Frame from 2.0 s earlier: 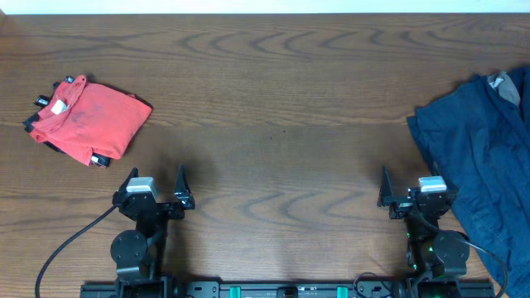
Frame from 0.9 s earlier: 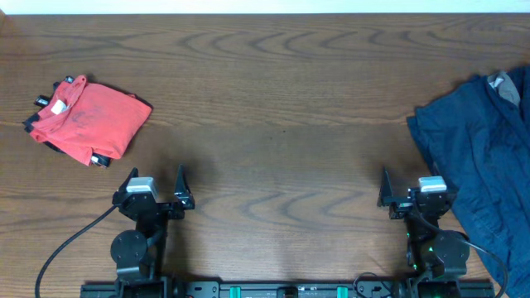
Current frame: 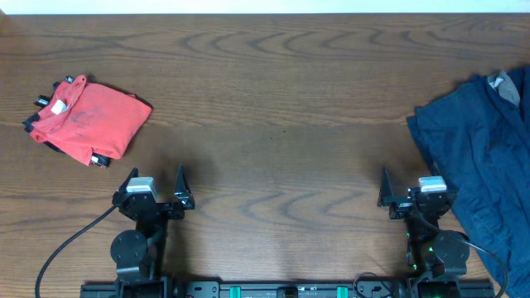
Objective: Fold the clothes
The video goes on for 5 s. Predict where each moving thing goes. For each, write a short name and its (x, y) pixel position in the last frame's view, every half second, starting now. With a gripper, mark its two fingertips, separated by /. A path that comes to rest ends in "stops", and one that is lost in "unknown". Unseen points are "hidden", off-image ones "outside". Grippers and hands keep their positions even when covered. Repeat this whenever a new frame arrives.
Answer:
navy blue shorts: (482, 161) (482, 161) (482, 161) (482, 161) (482, 161) (482, 161) (479, 156) (461, 143) (422, 121) (399, 110) (392, 113)
robot's left gripper: (138, 168)/(181, 166) (138, 167)/(181, 166) (144, 173)/(185, 170) (138, 163)/(181, 156) (143, 161)/(183, 154) stops
robot's right gripper: (385, 167)/(432, 164) (383, 168)/(431, 163) (390, 165)/(437, 165) (412, 150)/(461, 156) (419, 143)/(453, 149) (435, 150)/(445, 153) (452, 124)/(452, 124) (387, 76)/(387, 76) (306, 33)/(319, 29) (338, 106)/(378, 103) (333, 141)/(366, 135)

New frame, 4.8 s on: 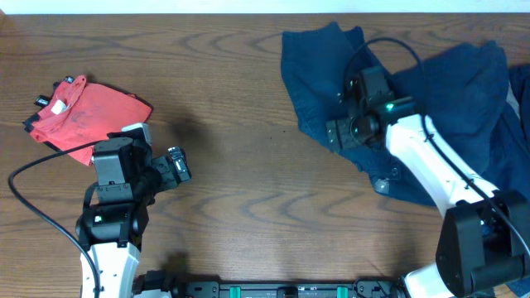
navy blue shorts: (398, 111) (382, 115) (330, 121) (307, 116) (305, 115) (305, 115) (278, 112) (234, 109) (232, 109) (234, 109) (239, 110)
robot's left gripper: (144, 159)/(183, 149) (145, 160)/(184, 150) (145, 161)/(184, 150) (161, 165)/(197, 155) (194, 171)/(224, 157) (215, 148)/(216, 148) (182, 86)/(182, 85) (157, 135)/(184, 111) (168, 194)/(194, 168) (186, 185)/(187, 184) (191, 191)/(191, 191)
robot's right gripper: (330, 139)/(368, 132) (346, 144)/(346, 144) (295, 105)/(309, 102) (337, 141)/(366, 142) (356, 134)/(388, 139) (357, 138)/(389, 142) (357, 138)/(390, 142) (351, 140)/(388, 145) (339, 144)/(376, 152) (337, 144)/(372, 164) (327, 154)/(353, 176)

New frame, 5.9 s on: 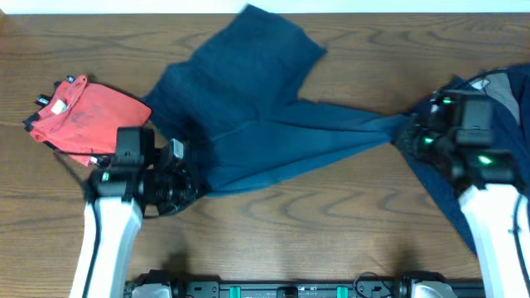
navy blue shorts: (249, 112) (270, 126) (286, 137) (271, 140) (261, 141) (255, 142) (254, 143) (253, 143) (252, 145) (250, 147) (248, 150)
robot's left gripper: (207, 186)/(208, 185) (202, 194)/(203, 193) (191, 171)/(191, 171) (178, 169)/(179, 168) (160, 172)/(177, 146) (152, 189)/(171, 155) (154, 186)/(173, 153) (157, 181)/(178, 150) (167, 192)/(190, 164) (180, 175)/(180, 174) (171, 170)/(172, 169)
robot's right gripper: (399, 133)/(399, 133) (434, 107)/(434, 107) (398, 72)/(398, 72) (338, 64)/(338, 64) (304, 68)/(314, 66) (331, 117)/(343, 116) (337, 131)/(352, 130) (337, 131)/(352, 130) (337, 132)/(353, 131) (338, 132)/(354, 131) (322, 118)/(322, 118)

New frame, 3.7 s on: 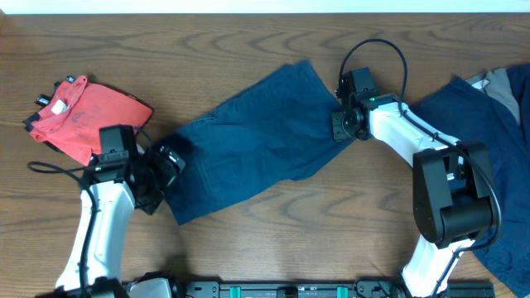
navy blue shorts: (253, 143) (251, 146) (249, 148) (247, 151) (238, 153) (238, 156) (249, 155) (268, 155) (273, 160) stops
robot's left gripper: (162, 190)/(185, 160) (169, 187)/(188, 163) (179, 176)/(180, 175) (165, 157)/(166, 156) (173, 138)/(174, 137) (179, 130)/(180, 129) (192, 128)/(192, 127) (249, 123)/(249, 122) (276, 131)/(277, 131) (257, 104)/(275, 95) (231, 88)/(250, 81)
robot's right gripper: (337, 131)/(352, 130) (338, 132)/(353, 131) (341, 125)/(348, 124) (291, 134)/(291, 134) (225, 184)/(225, 184) (241, 167)/(251, 161) (319, 154)/(327, 152) (314, 160)/(314, 160) (313, 161)/(313, 161) (337, 122)/(348, 122) (296, 148)/(306, 146)

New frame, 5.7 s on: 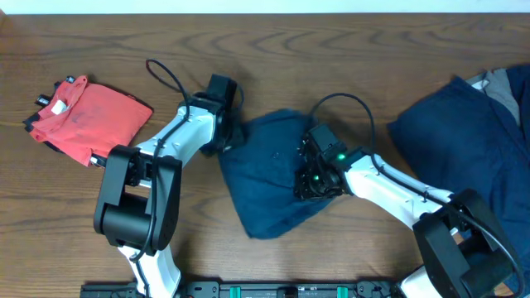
navy blue shorts: (276, 171) (283, 171) (290, 170) (298, 171) (281, 149) (186, 110) (103, 117) (98, 123) stops
robot's left gripper: (219, 148)/(239, 143) (230, 186)/(251, 179) (232, 145)/(265, 137) (254, 147)/(280, 142) (270, 137)/(271, 137) (122, 70)/(123, 70) (45, 133)/(60, 111) (76, 116)/(95, 91) (189, 148)/(224, 141) (173, 172)/(215, 170) (149, 180)/(198, 187)
robot's right gripper: (298, 191)/(308, 191) (336, 131)/(353, 131) (335, 143)/(353, 142) (335, 144)/(353, 143) (336, 144)/(354, 143) (351, 139)/(371, 139) (352, 141)/(371, 142) (342, 136)/(370, 138) (360, 139)/(396, 148) (377, 158)/(415, 170) (394, 176)/(440, 180)

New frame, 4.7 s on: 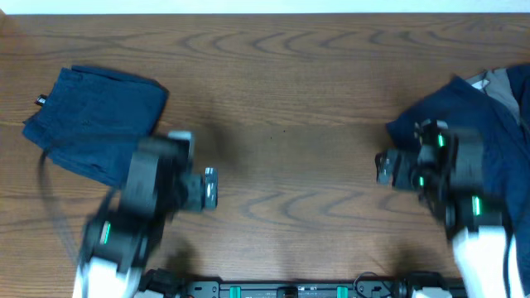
robot's left gripper: (171, 169)/(215, 175) (141, 186)/(191, 193) (141, 186)/(191, 193) (141, 186)/(191, 193) (141, 186)/(191, 193) (141, 186)/(191, 193) (141, 186)/(191, 193) (127, 191)/(176, 189) (127, 176)/(171, 168) (127, 166)/(171, 158) (136, 169)/(179, 164)
robot's right gripper: (379, 159)/(420, 166) (396, 187)/(442, 191) (390, 211)/(434, 217) (388, 188)/(434, 187) (379, 167)/(424, 164) stops

